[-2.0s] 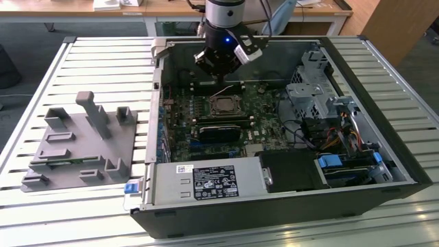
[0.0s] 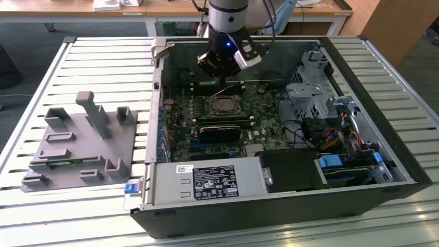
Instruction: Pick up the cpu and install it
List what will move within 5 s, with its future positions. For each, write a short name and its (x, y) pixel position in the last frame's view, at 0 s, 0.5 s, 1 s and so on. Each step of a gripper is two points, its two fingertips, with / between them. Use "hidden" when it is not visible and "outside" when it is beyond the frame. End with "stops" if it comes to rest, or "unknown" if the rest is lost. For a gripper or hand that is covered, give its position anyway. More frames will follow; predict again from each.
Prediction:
gripper: (221, 90)/(221, 90) (221, 90)/(221, 90) (221, 90)/(221, 90) (221, 91)/(221, 91) (222, 91)/(222, 91) (223, 91)/(222, 91) (225, 91)/(225, 91) (227, 92)/(227, 92) (228, 94)/(227, 94) stops

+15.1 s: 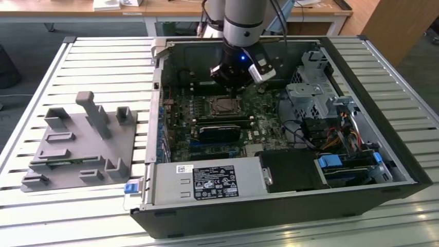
gripper: (232, 99)/(232, 99) (233, 94)/(233, 94) (234, 93)/(233, 93) (235, 97)/(234, 97) (234, 96)/(234, 96) (234, 98)/(234, 99) (234, 105)/(234, 105) (233, 107)/(233, 107) (233, 111)/(233, 111) (229, 113)/(228, 113) (225, 114)/(224, 114)

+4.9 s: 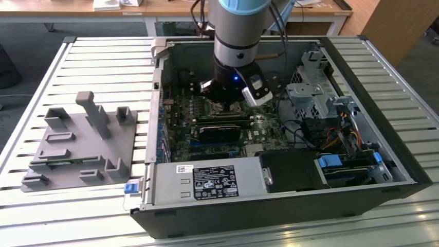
gripper: (225, 113)/(225, 113) (223, 116)/(223, 116) (222, 118)/(222, 118) (220, 119)/(220, 119) (216, 120)/(216, 120) (215, 120)/(215, 120) stops

